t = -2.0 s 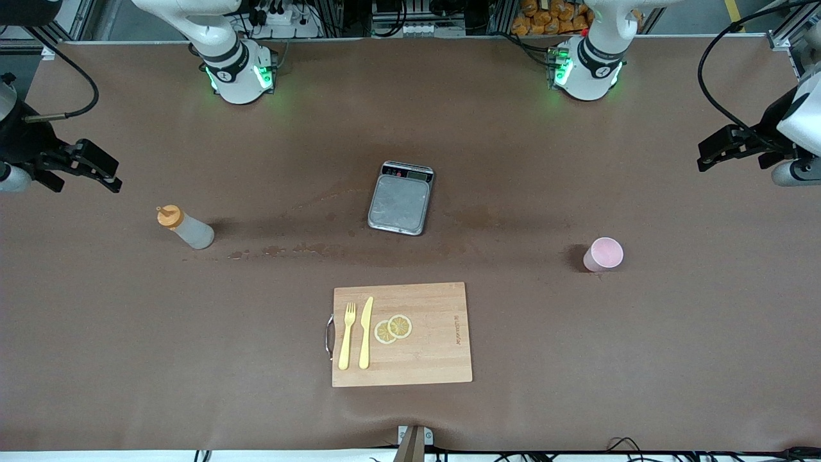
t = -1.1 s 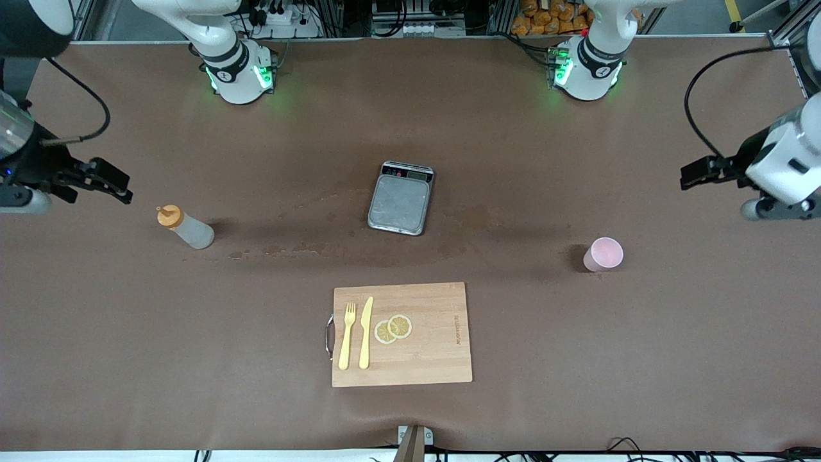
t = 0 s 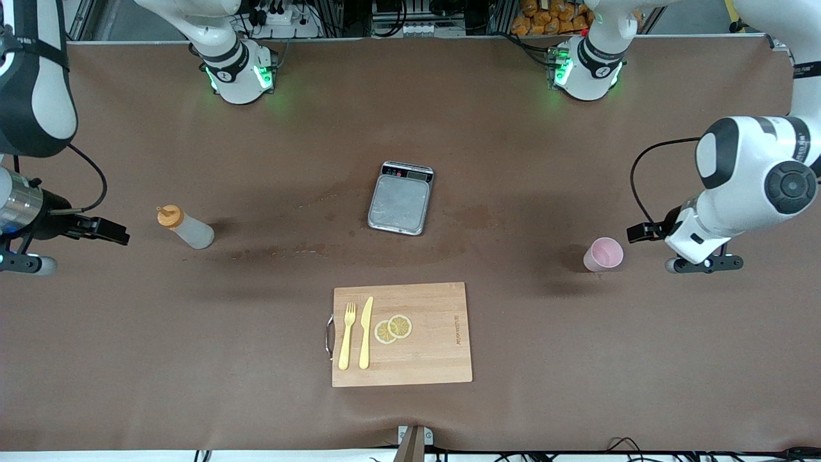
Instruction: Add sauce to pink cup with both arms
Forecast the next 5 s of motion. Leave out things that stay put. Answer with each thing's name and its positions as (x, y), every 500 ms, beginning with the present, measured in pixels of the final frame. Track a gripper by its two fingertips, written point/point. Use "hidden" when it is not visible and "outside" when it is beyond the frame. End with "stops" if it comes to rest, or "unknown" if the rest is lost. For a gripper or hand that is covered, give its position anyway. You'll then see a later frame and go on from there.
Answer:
pink cup: (603, 254) (603, 254) (603, 254) (603, 254) (603, 254) (604, 252) (603, 252) (583, 252) (536, 241) (485, 220) (434, 199)
robot's left gripper: (631, 239)/(670, 237) (617, 239)/(652, 237) (610, 245)/(645, 243) (608, 249)/(641, 247) (609, 250)/(635, 249) (615, 250)/(621, 250) (616, 253)/(618, 253) (595, 253)/(597, 253) (547, 239)/(549, 239) (499, 221)/(501, 220) (442, 192)/(444, 192)
robot's right gripper: (80, 235)/(124, 240) (69, 235)/(106, 247) (86, 230)/(106, 249) (119, 215)/(129, 244) (133, 212)/(139, 243) (151, 214)/(156, 244) (163, 214)/(167, 244) (175, 208)/(180, 239) (181, 207)/(186, 238) (187, 206)/(192, 234) (190, 210)/(194, 229)

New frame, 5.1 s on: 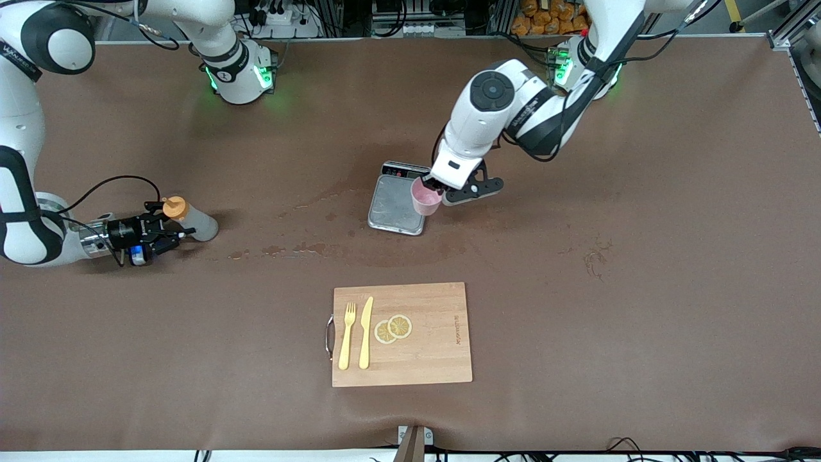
sauce bottle with orange cap: (192, 219) (192, 219) (185, 220) (189, 222) (198, 221) (205, 217) (229, 210) (259, 203) (281, 196) (296, 190) (302, 187)
pink cup: (426, 196) (405, 197) (397, 198) stops
robot's left gripper: (438, 191)/(439, 190) (414, 188)/(415, 188) (409, 190)/(410, 190) (405, 190)/(408, 189) (398, 200)/(423, 191) (425, 209)/(460, 194) (494, 239)/(533, 226) (577, 253)/(622, 245) (627, 240)/(678, 234) (646, 231)/(698, 224) (650, 223)/(703, 216)
robot's right gripper: (191, 211)/(194, 228) (191, 214)/(194, 226) (183, 214)/(185, 226) (187, 215)/(192, 228) (190, 214)/(196, 228) (200, 209)/(207, 223) (219, 202)/(227, 216) (249, 195)/(256, 210) (268, 188)/(272, 203) (283, 181)/(287, 195) (291, 178)/(293, 193)

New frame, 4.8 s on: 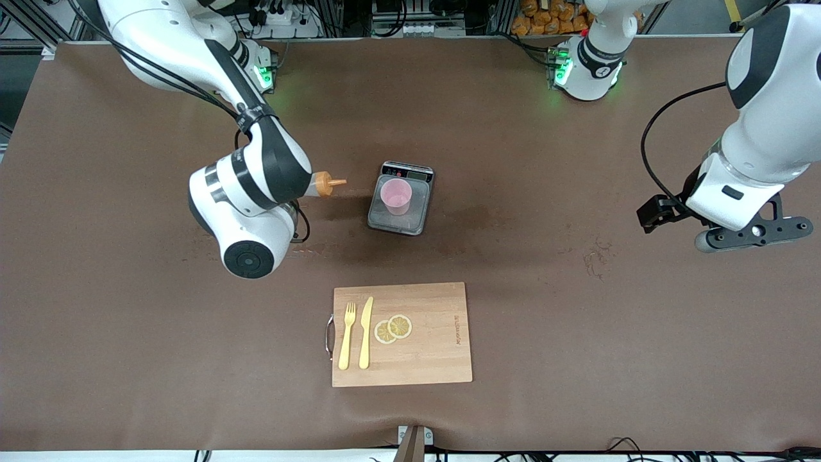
sauce bottle with orange cap: (303, 186) (301, 188) (300, 190) (298, 195) (306, 196) (315, 196) (335, 194) (337, 189) (336, 195) (307, 198) (265, 203)
robot's left gripper: (647, 228)/(699, 221) (673, 214)/(727, 209) (682, 198)/(736, 197) (675, 193)/(729, 192) stops
robot's right gripper: (289, 179)/(292, 193) (292, 178)/(294, 192) (288, 180)/(289, 194) (284, 181)/(285, 196) (283, 182)/(284, 197) (294, 186)/(294, 200) (326, 183)/(325, 197) (322, 176)/(320, 190) (322, 184)/(322, 197) (298, 189)/(301, 203) (255, 198)/(260, 212)

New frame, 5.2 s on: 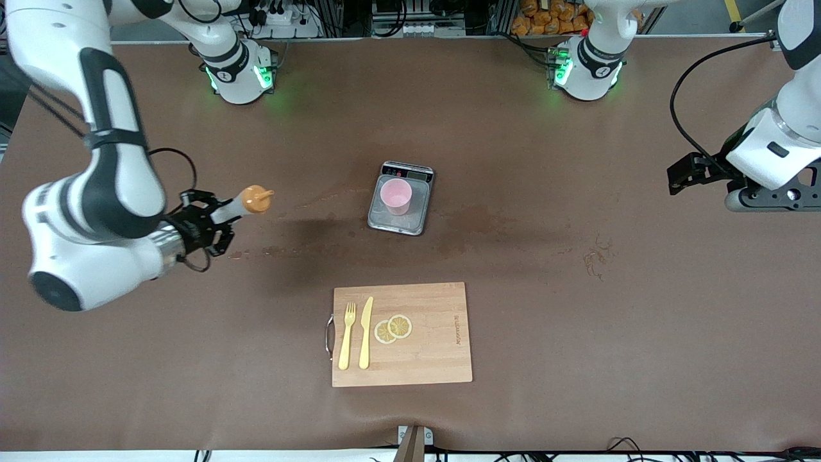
sauce bottle with orange cap: (241, 207) (202, 212) (185, 219) stops
robot's right gripper: (230, 201)/(237, 215) (196, 206)/(204, 219) (181, 213)/(188, 224) (186, 215)/(192, 225) (182, 216)/(186, 226) (180, 213)/(190, 234) (152, 215)/(163, 243) (131, 216)/(143, 243) (125, 210)/(140, 234) (123, 211)/(143, 229) (93, 214)/(135, 215)

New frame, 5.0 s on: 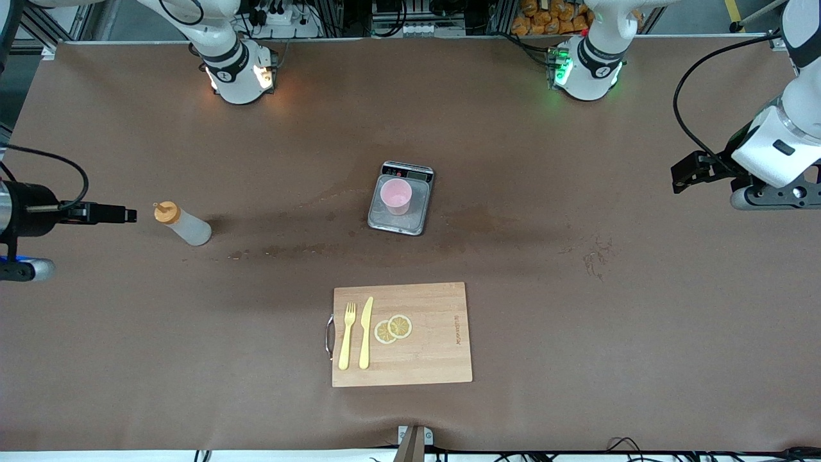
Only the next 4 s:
robot's left gripper: (677, 189)/(730, 188) (677, 189)/(730, 188) (677, 189)/(730, 188) (684, 189)/(738, 188) (684, 189)/(737, 188) (684, 189)/(737, 188) (683, 189)/(736, 188) (690, 189)/(745, 188) (691, 189)/(746, 188)
robot's right gripper: (93, 214)/(135, 215) (85, 230)/(132, 225) (78, 207)/(130, 202) (124, 196)/(176, 193) (107, 200)/(163, 194) (94, 203)/(151, 194) (89, 205)/(147, 194) (87, 205)/(146, 195) (48, 208)/(106, 200)

